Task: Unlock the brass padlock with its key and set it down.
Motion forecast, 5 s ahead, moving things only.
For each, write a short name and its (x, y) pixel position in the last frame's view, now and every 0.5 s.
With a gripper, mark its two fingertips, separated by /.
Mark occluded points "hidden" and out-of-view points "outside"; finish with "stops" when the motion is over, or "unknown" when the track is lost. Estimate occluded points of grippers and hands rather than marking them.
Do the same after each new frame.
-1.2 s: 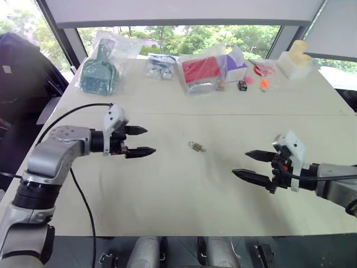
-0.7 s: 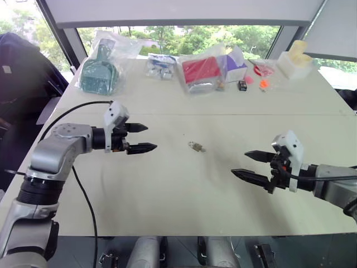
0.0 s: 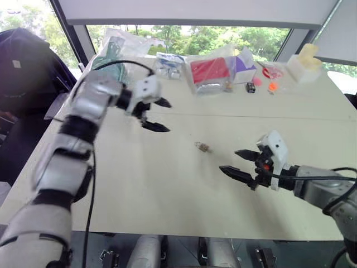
brass padlock: (202, 147) (200, 147) (199, 147) (199, 142) (204, 122) (206, 108) (204, 108) (202, 105) (201, 103) (205, 105) (202, 103)
small silver key: (210, 151) (208, 151) (207, 150) hidden hidden (216, 109) (214, 109) (212, 105) stops
left gripper: (172, 107)/(170, 131) (195, 123)/(189, 145) (205, 137)/(198, 156) (205, 140)/(202, 147) (211, 119)/(209, 127) (212, 103)/(212, 114) (210, 102)/(210, 114) (209, 100)/(209, 111) (208, 97)/(208, 108) (212, 100)/(211, 111) (209, 97)/(208, 109)
right gripper: (219, 167)/(234, 152) (222, 170)/(242, 161) (225, 175)/(249, 170) (226, 164)/(249, 161) (220, 138)/(238, 135) (214, 118)/(226, 116) (210, 110)/(217, 109) (209, 105)/(213, 104) (209, 100)/(211, 96) (214, 105)/(213, 96) (211, 104)/(214, 103)

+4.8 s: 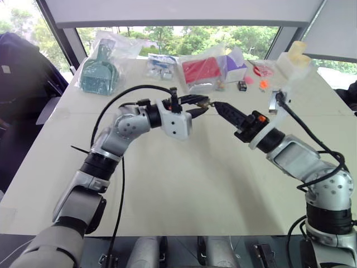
brass padlock: (202, 103) (202, 103) (203, 106) (204, 102) (204, 101) (201, 101) (203, 100) (202, 107) (205, 109) (209, 106) (205, 109)
left gripper: (209, 97)/(209, 108) (209, 98)/(208, 109) (210, 100)/(209, 112) (210, 95)/(210, 107) (210, 94)/(209, 106) (208, 95)/(207, 107) (210, 95)/(208, 107) (209, 102)/(207, 113) (197, 93)/(200, 124) (187, 83)/(199, 106) (191, 85)/(201, 107)
right gripper: (214, 103)/(216, 102) (208, 106)/(211, 104) (210, 107)/(213, 106) (211, 100)/(213, 98) (211, 100)/(213, 96) (225, 99)/(225, 97) (202, 103)/(208, 102) (200, 107)/(205, 106) (204, 112)/(208, 111) (208, 109)/(212, 108) (203, 113)/(207, 112)

